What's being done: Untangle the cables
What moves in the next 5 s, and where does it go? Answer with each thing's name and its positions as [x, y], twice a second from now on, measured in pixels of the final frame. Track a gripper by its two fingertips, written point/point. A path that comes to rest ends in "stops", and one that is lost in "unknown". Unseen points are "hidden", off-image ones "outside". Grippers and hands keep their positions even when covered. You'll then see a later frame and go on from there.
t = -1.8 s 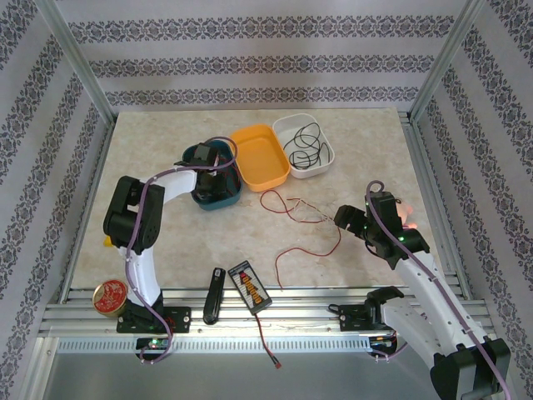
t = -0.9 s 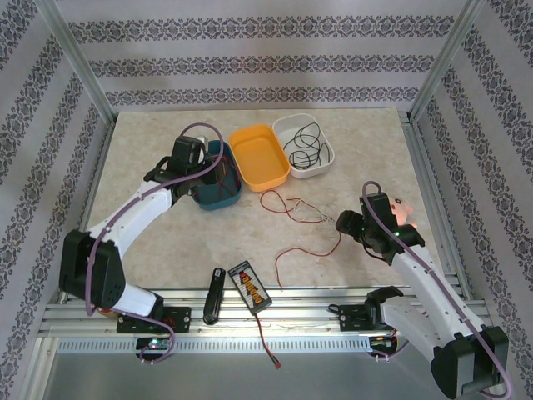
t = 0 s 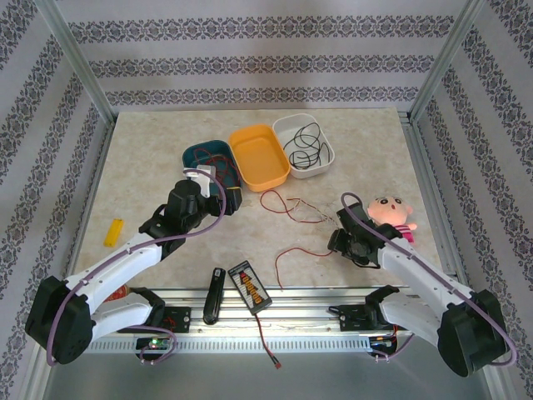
red cable: [310, 242] [310, 243] [311, 245] [310, 242] [310, 242] [311, 245] [311, 245] [307, 240] [290, 228] [286, 215] [288, 208]
white cable: [314, 212] [314, 212] [314, 212] [313, 210] [313, 210] [315, 212] [315, 212] [314, 212] [308, 209] [305, 203] [307, 202]
white cable: [320, 216] [320, 216] [320, 216] [318, 213] [319, 213] [321, 216] [321, 216] [319, 215] [311, 211] [307, 205] [310, 203]
robot's left gripper: [209, 185]/[237, 189] [210, 186]/[237, 190] [212, 187]/[239, 191] [247, 200]/[270, 217] [301, 221]/[311, 242] [326, 232]/[331, 246] [330, 244]/[334, 259] [332, 244]/[334, 250] [312, 237]/[312, 237] [305, 209]/[305, 209] [294, 202]/[294, 202]
robot's right gripper: [336, 245]/[353, 252] [333, 246]/[347, 252] [336, 246]/[336, 246] [335, 229]/[335, 229] [331, 213]/[331, 213] [364, 206]/[375, 215] [367, 206]/[387, 221] [365, 207]/[391, 226] [365, 208]/[390, 227] [357, 205]/[382, 224] [345, 201]/[369, 217]

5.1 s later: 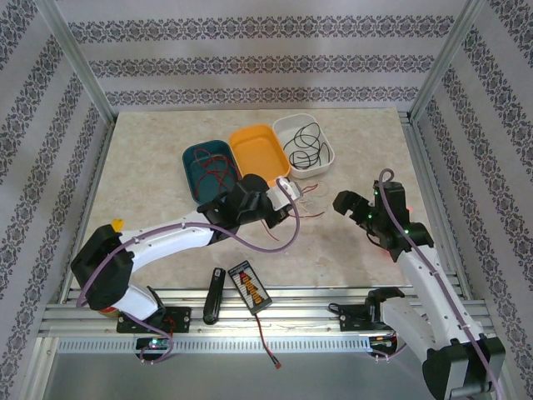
red cable: [286, 207] [292, 204] [280, 186] [239, 145] [215, 146] [219, 162] [222, 169] [223, 169] [223, 169] [223, 169] [220, 172]
robot's left gripper: [294, 199]/[294, 199] [295, 199]/[295, 199] [292, 179]/[292, 179] [249, 137]/[249, 137] [216, 130]/[216, 130] [219, 151]/[219, 151] [219, 171]/[219, 171] [218, 174]/[227, 176] [216, 174]/[227, 176] [219, 177]/[227, 179] [218, 179]/[218, 179]
robot's right gripper: [339, 200]/[363, 215] [323, 198]/[348, 209] [320, 192]/[345, 203] [325, 194]/[350, 205] [324, 196]/[350, 207] stops

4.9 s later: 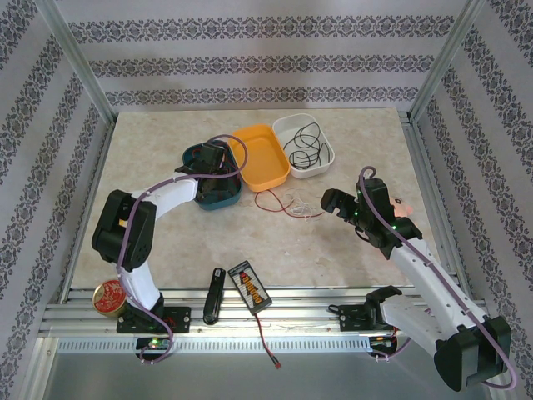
red cable: [220, 172] [217, 173] [215, 174] [214, 174] [214, 174] [214, 174] [214, 174] [212, 175] [210, 177] [212, 174] [213, 173]
robot's left gripper: [218, 178]/[218, 178] [220, 189]/[220, 189] [214, 193]/[218, 193] [208, 178]/[220, 179] [219, 166]/[227, 167] [221, 168]/[229, 170] [223, 171]/[223, 171] [217, 181]/[217, 181] [223, 183]/[223, 183] [225, 178]/[227, 179] [218, 173]/[225, 174]

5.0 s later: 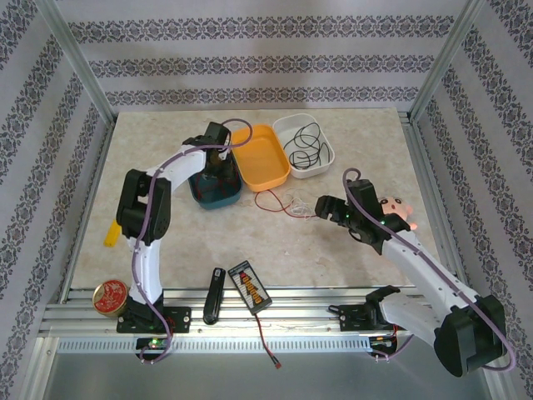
red cable: [284, 204] [284, 204] [284, 204] [284, 204] [284, 204] [284, 204] [284, 204] [284, 204] [286, 209] [286, 224] [275, 218]
white cable: [301, 206] [301, 206] [301, 206] [322, 208] [324, 204] [326, 200] [330, 199] [339, 203] stops
white cable: [303, 208] [303, 208] [303, 208] [326, 208] [328, 205] [331, 201] [335, 200] [342, 204] stops
robot's left gripper: [218, 174]/[225, 175] [204, 165]/[224, 166] [219, 175]/[247, 178] [243, 175]/[268, 186] [274, 200]/[289, 211] [272, 201]/[294, 216] [276, 200]/[290, 208] [280, 202]/[294, 210] [281, 208]/[291, 213] [285, 219]/[289, 221] [279, 229]/[279, 229]
robot's right gripper: [322, 205]/[347, 213] [301, 205]/[325, 206] [300, 202]/[305, 202] [335, 204]/[335, 204] [354, 208]/[354, 208] [342, 186]/[342, 186] [346, 188]/[346, 188] [352, 195]/[352, 195] [354, 198]/[354, 198] [352, 197]/[352, 197] [343, 199]/[344, 199]

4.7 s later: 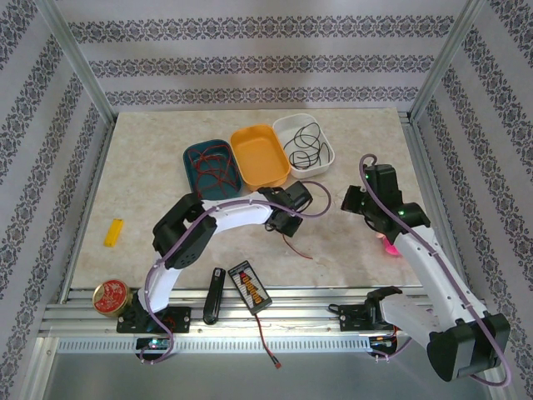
red cable: [286, 230] [267, 210] [249, 190] [232, 174] [223, 175] [215, 176] stops
white cable: [339, 202] [338, 203] [337, 204] [336, 204] [336, 205] [336, 206] [335, 204] [330, 197] [325, 190] [318, 189] [317, 187]
white cable: [341, 203] [340, 204] [339, 205] [338, 205] [338, 206] [338, 207] [337, 205] [333, 198] [329, 190] [324, 185] [323, 183]
robot's left gripper: [286, 227]/[286, 227] [281, 218]/[281, 218] [278, 196]/[278, 196] [221, 160]/[221, 160] [214, 163]/[214, 163] [210, 166]/[221, 173] [206, 158]/[226, 165] [275, 191]/[288, 200] [292, 206]/[303, 217] [294, 204]/[307, 215] [298, 199]/[314, 211]
robot's right gripper: [350, 195]/[350, 195] [341, 201]/[342, 201] [337, 201]/[338, 201] [334, 201]/[336, 202] [333, 203]/[335, 203] [332, 203]/[334, 204] [333, 203]/[333, 203] [331, 198]/[331, 198] [336, 184]/[336, 184] [335, 172]/[335, 172] [335, 170]/[335, 170]

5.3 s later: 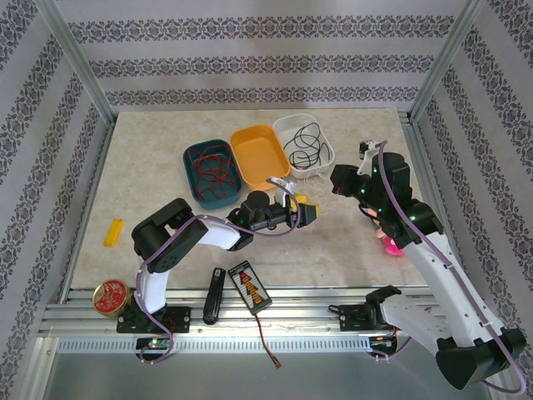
white cable: [315, 186] [311, 185] [305, 188] [288, 196] [263, 193] [235, 192] [219, 192] [154, 165] [176, 165] [204, 157] [240, 153]
white cable: [321, 182] [319, 182] [330, 188] [341, 197] [354, 200] [368, 206] [371, 211] [396, 213] [384, 214] [371, 197] [363, 203]
robot's left gripper: [306, 198]/[318, 206] [313, 202]/[318, 205] [288, 202]/[288, 202] [256, 205]/[256, 205] [211, 192]/[211, 192] [179, 188]/[179, 188] [149, 179]/[149, 179] [124, 172]/[124, 172] [140, 152]/[140, 152] [198, 129]/[198, 129] [226, 120]/[226, 120]
robot's right gripper: [333, 169]/[333, 169] [331, 167]/[331, 167] [346, 178]/[346, 178] [368, 191]/[368, 191] [379, 194]/[379, 194] [394, 198]/[394, 198] [403, 201]/[403, 201] [422, 206]/[422, 206] [413, 198]/[413, 198] [379, 184]/[379, 184] [366, 184]/[366, 184]

